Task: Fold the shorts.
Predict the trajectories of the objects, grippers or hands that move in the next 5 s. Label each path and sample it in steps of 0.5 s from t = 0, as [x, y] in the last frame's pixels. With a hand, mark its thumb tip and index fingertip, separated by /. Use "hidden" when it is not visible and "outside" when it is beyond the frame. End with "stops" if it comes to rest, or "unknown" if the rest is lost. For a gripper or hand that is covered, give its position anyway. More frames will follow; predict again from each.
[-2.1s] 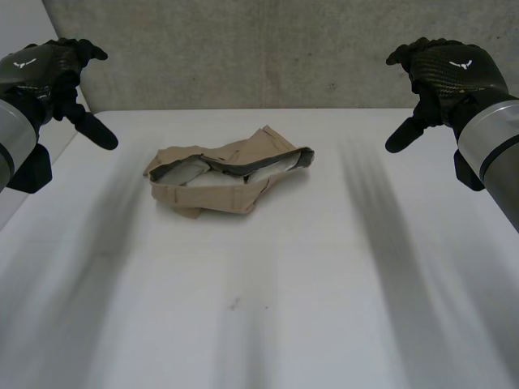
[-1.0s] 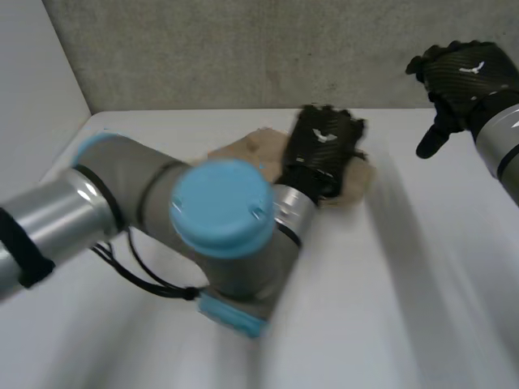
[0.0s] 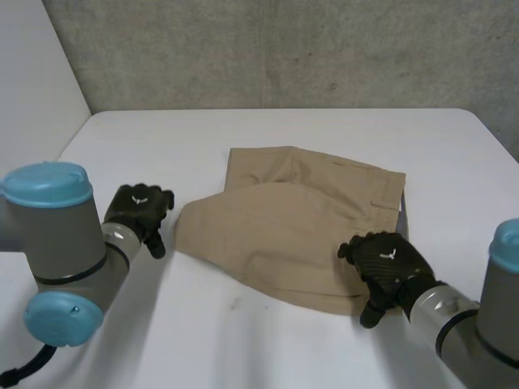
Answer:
tan shorts: [304, 229] [302, 222] [299, 215] [297, 208] [267, 210] [259, 172] [255, 93] [242, 113] [238, 166] [229, 177] [234, 211]
left robot hand: [160, 254]/[171, 203] [175, 261]/[186, 213] [191, 267]/[201, 223] [207, 274]/[217, 233] [146, 214]/[162, 174] [134, 146]/[147, 111] [138, 71]/[145, 42] [144, 141]/[153, 106] [150, 179]/[163, 139] [162, 168]/[179, 119] [149, 242]/[166, 202]
right robot hand: [366, 323]/[341, 254] [372, 296]/[350, 239] [378, 269]/[359, 223] [384, 241]/[369, 207] [409, 219]/[386, 182] [411, 154]/[392, 119] [388, 77]/[378, 45] [344, 158]/[330, 119] [320, 238]/[306, 183] [312, 236]/[303, 193] [368, 237]/[346, 208]

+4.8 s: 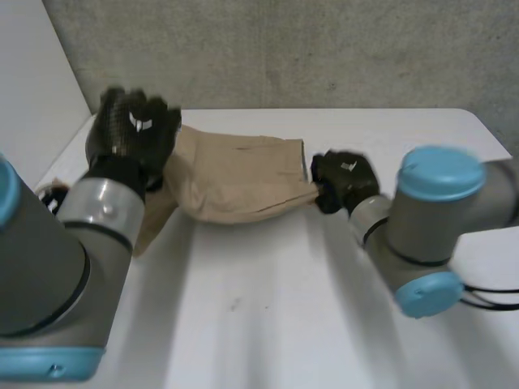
tan shorts: [227, 178] [245, 261] [245, 247] [258, 250] [272, 253] [279, 247] [278, 226] [277, 213] [275, 213] [281, 214] [296, 220]
left robot hand: [159, 182]/[176, 134] [134, 332]/[151, 304] [149, 251]/[173, 211] [154, 271]/[179, 228] [159, 291]/[185, 245] [171, 272]/[194, 227] [195, 196]/[210, 157] [203, 177]/[213, 125] [192, 224]/[204, 146] [186, 228]/[197, 150] [178, 197]/[187, 112]
right robot hand: [323, 206]/[316, 182] [436, 284]/[392, 247] [348, 323]/[316, 257] [389, 302]/[357, 247] [430, 280]/[397, 237] [436, 244]/[406, 206] [391, 187]/[369, 145] [376, 190]/[358, 139] [391, 243]/[376, 195] [406, 222]/[400, 199] [312, 193]/[284, 162]

